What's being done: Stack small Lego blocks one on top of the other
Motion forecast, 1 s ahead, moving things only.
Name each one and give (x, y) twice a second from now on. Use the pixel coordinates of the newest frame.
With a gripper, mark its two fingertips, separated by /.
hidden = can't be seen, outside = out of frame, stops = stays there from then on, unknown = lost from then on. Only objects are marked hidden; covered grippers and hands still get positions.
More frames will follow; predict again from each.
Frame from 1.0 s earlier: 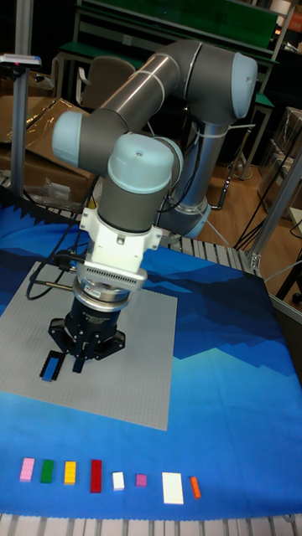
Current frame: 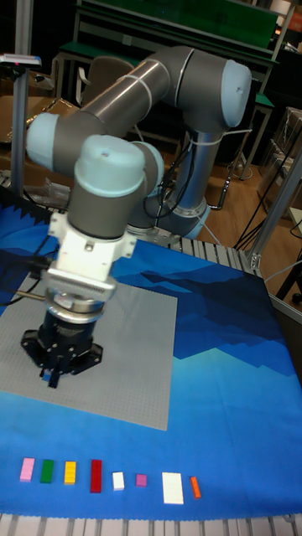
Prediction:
black robot gripper: (50, 386)/(54, 387) (24, 405)/(28, 406) (4, 419)/(8, 420)

